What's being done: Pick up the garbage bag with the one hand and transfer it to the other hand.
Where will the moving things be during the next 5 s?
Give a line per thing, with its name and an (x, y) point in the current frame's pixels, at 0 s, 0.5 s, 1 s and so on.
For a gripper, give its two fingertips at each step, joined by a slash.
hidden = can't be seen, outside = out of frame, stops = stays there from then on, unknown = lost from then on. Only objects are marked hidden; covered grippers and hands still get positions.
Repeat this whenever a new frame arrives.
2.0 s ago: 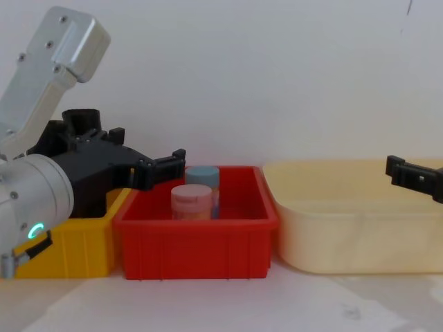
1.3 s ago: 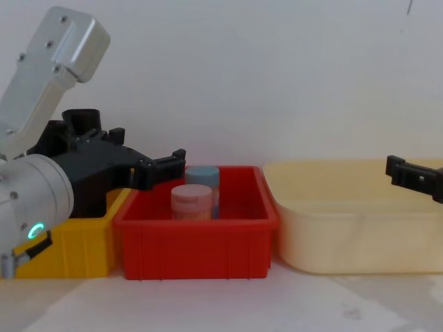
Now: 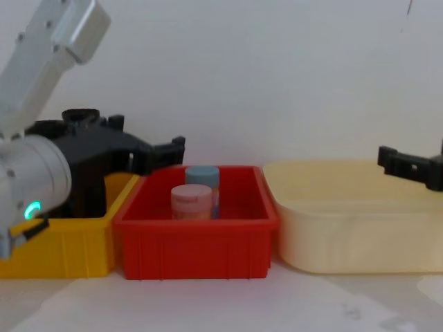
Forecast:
left gripper: (179, 151)/(118, 126) (137, 108)/(73, 86) (93, 105)/(31, 89) (81, 119)/(28, 109) (69, 133)/(25, 129) (66, 136)/(30, 132) (64, 140)/(35, 135) (60, 142)/(38, 137) (55, 143)/(40, 138) stops
right gripper: (382, 157)/(442, 146) (351, 116)/(408, 110) (318, 104)/(369, 100) (296, 118)/(344, 111) (273, 131)/(319, 122) (270, 135)/(316, 125) (267, 138)/(312, 128) (256, 143)/(300, 132) (222, 154)/(264, 144) (187, 166)/(229, 155) (181, 172)/(220, 161)

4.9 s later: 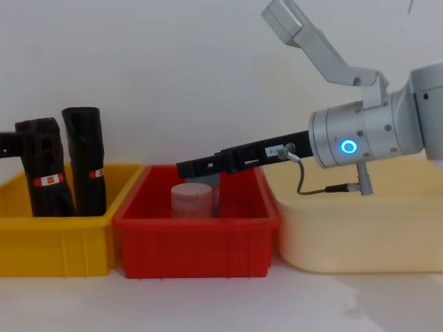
black garbage bag roll: (48, 181) (48, 181) (48, 181) (48, 181) (48, 181) (48, 181) (59, 145) (72, 100) (85, 55) (154, 28) (242, 41)
pink-lidded toothpick jar: (192, 221) (192, 221) (192, 221) (192, 221) (192, 221) (191, 221) (199, 190) (210, 153) (220, 115) (282, 90) (370, 97)
left gripper: (55, 143)/(40, 138) (55, 143)/(40, 138) (55, 143)/(40, 138) (55, 143)/(40, 138) (55, 143)/(40, 138) (55, 143)/(40, 138) (63, 105)/(48, 101) (73, 57)/(57, 55) (82, 10)/(67, 9) (151, 0)/(135, 0) (244, 0)/(227, 0)
right gripper: (181, 170)/(220, 160) (183, 180)/(219, 167) (179, 187)/(215, 173) (174, 194)/(210, 179) (172, 199)/(207, 184) (173, 201)/(193, 191) (183, 169)/(198, 163) (194, 130)/(209, 125) (205, 91)/(219, 87) (268, 67)/(282, 63) (356, 75)/(371, 71)

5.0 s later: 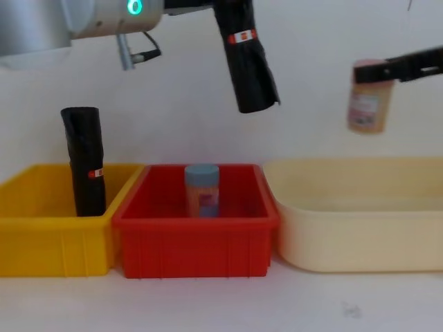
black garbage bag roll: (242, 41) (273, 48) (280, 50) stops
pink-lidded toothpick jar: (370, 97) (430, 198) (441, 205) stops
left gripper: (244, 0)/(227, 0) (276, 1)/(259, 1) (284, 3)/(268, 3) (288, 3)/(271, 4) stops
right gripper: (356, 75)/(371, 71) (424, 97)/(442, 90) (429, 99)/(442, 89) (379, 87)/(421, 72) (317, 79)/(355, 63) (299, 81)/(334, 64) (280, 82)/(312, 65) (266, 83)/(298, 66) (258, 83)/(285, 69) (260, 82)/(276, 72) (260, 82)/(274, 73)

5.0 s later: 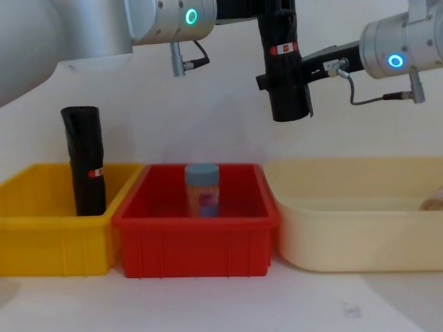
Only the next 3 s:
black garbage bag roll: (282, 51) (285, 51) (324, 50) (379, 55) (411, 146) (431, 202) (433, 204)
left gripper: (290, 3)/(272, 4) (302, 1)/(263, 6) (306, 1)/(260, 7) stops
right gripper: (260, 82)/(274, 73) (262, 82)/(276, 73) (302, 80)/(316, 72) (356, 82)/(370, 74) (363, 83)/(387, 72) (368, 84)/(398, 71) (370, 84)/(399, 71)

